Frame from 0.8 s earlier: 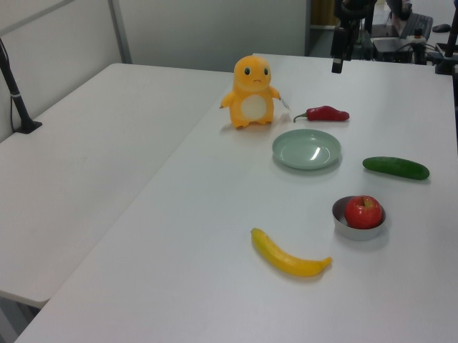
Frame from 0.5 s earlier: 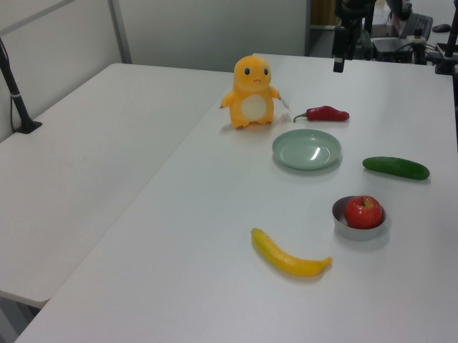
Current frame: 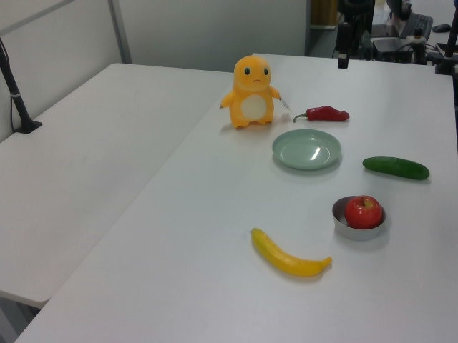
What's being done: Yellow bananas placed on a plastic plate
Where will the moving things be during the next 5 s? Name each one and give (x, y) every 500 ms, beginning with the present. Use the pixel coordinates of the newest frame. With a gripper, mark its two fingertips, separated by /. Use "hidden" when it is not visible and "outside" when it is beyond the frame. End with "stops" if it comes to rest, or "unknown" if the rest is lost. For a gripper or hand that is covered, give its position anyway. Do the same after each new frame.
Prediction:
yellow banana: (286, 259) (286, 259) (286, 259) (286, 259) (286, 259) (286, 259) (286, 258) (281, 250) (273, 232) (269, 163) (290, 143)
gripper: (352, 57)/(342, 68) (347, 60)/(338, 72) (329, 88)/(315, 101) (302, 150)/(280, 165) (284, 211)/(257, 226) (285, 230)/(259, 249) (285, 247)/(267, 265) (278, 255)/(272, 264) (269, 235)/(262, 243) (261, 160)/(255, 165) (281, 138)/(275, 143)

